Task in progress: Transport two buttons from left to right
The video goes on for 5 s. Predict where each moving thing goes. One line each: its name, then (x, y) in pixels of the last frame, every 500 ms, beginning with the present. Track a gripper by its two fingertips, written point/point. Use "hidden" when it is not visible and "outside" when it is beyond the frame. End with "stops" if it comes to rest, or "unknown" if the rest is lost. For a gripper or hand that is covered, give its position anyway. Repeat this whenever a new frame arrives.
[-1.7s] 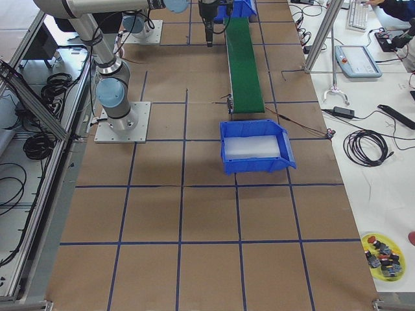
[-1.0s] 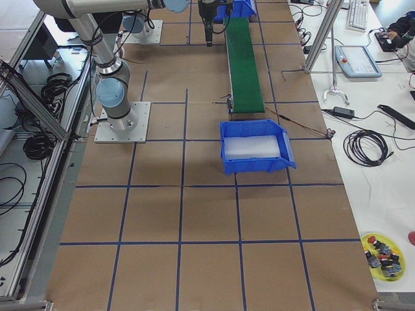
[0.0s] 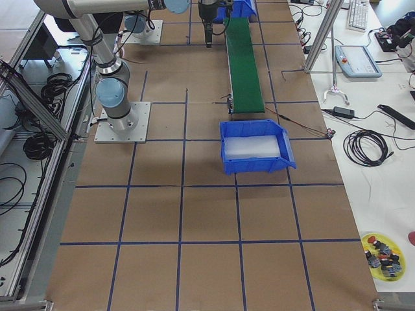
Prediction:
robot's left gripper: outside outside outside outside outside outside/(221, 5) (219, 6)/(220, 12) (219, 6)/(219, 13) (219, 8)/(219, 12) (221, 3)/(221, 6) outside

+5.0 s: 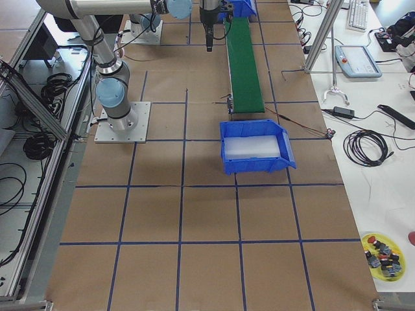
yellow-capped push button: hidden hidden hidden hidden (239, 23) (239, 25) (239, 28) (239, 30) (239, 33) (239, 35) (240, 37)
robot's left gripper: outside outside outside (241, 11)/(242, 15) (239, 22)/(240, 26) (237, 27)/(239, 30) (239, 19)/(242, 26) (239, 3)/(243, 11) outside outside outside

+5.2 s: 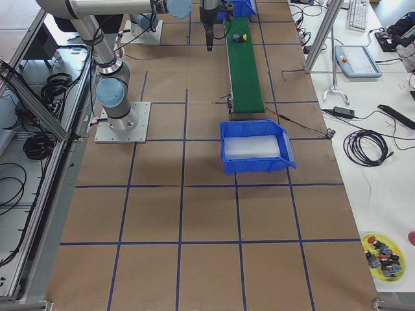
yellow-capped push button: (240, 38) (240, 40) (240, 43) (240, 45) (241, 47) (241, 49) (241, 52) (242, 54) (242, 57) (243, 59) (243, 62)
robot's left gripper: outside outside outside/(237, 5) (233, 5)/(234, 12) (233, 6)/(233, 12) (233, 7)/(233, 10) outside/(233, 1) outside outside outside outside/(238, 1)

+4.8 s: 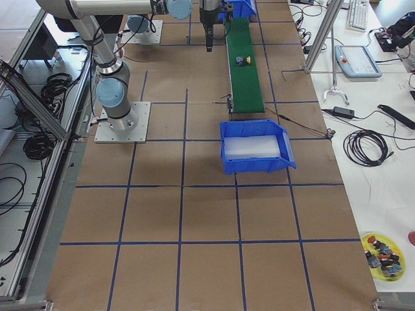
yellow-capped push button: (243, 61) (243, 63) (244, 66) (244, 69) (245, 71) (245, 74) (246, 77) (246, 80) (248, 82) (249, 84) (255, 87)
robot's left gripper: outside (236, 4)/(236, 8) (237, 15)/(238, 18) (238, 20)/(238, 23) (238, 21)/(238, 25) (240, 11)/(242, 19) (235, 0)/(237, 8) outside/(227, 3) outside/(223, 1) stops
robot's right gripper: (209, 38)/(209, 51) (209, 38)/(209, 51) (210, 38)/(210, 51) (224, 44)/(225, 57) (230, 53)/(231, 66) (239, 60)/(240, 73) (246, 65)/(246, 78) (246, 72)/(247, 84) (243, 77)/(244, 88) (244, 83)/(245, 88) (251, 86)/(252, 91)

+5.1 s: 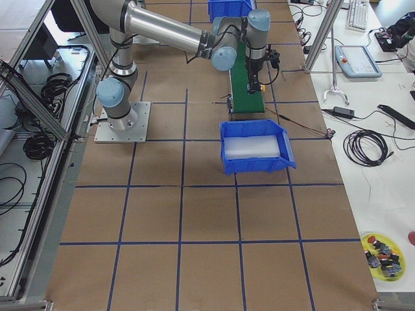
yellow-capped push button: (256, 88) (256, 114) (255, 140) (248, 144) (242, 147) stops
red-capped push button: hidden hidden (240, 41) (240, 44) (240, 46) (241, 49) (241, 51) (242, 53) (242, 56) (242, 58) (243, 61)
robot's right gripper: (251, 89)/(252, 95) (248, 117)/(250, 125) (248, 140)/(251, 148) (241, 146)/(243, 154) (234, 146)/(236, 154) (234, 146)/(236, 155) (239, 144)/(241, 155) (245, 129)/(247, 144) (249, 98)/(253, 114) (248, 63)/(250, 77) (243, 49)/(244, 61)

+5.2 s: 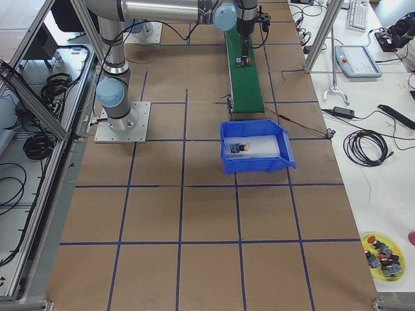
red-capped push button: (243, 62) (244, 64) (244, 67) (244, 70) (244, 72) (245, 75) (246, 78) (246, 81) (247, 84) (254, 93) (260, 102)
robot's right gripper: (243, 48)/(243, 60) (243, 49)/(243, 61) (238, 53)/(239, 65) (237, 58)/(237, 70) (238, 60)/(238, 72) (242, 64)/(242, 77) (247, 71)/(247, 83) (248, 74)/(248, 87) (242, 80)/(242, 89) (240, 80)/(240, 85) (249, 88)/(250, 95)

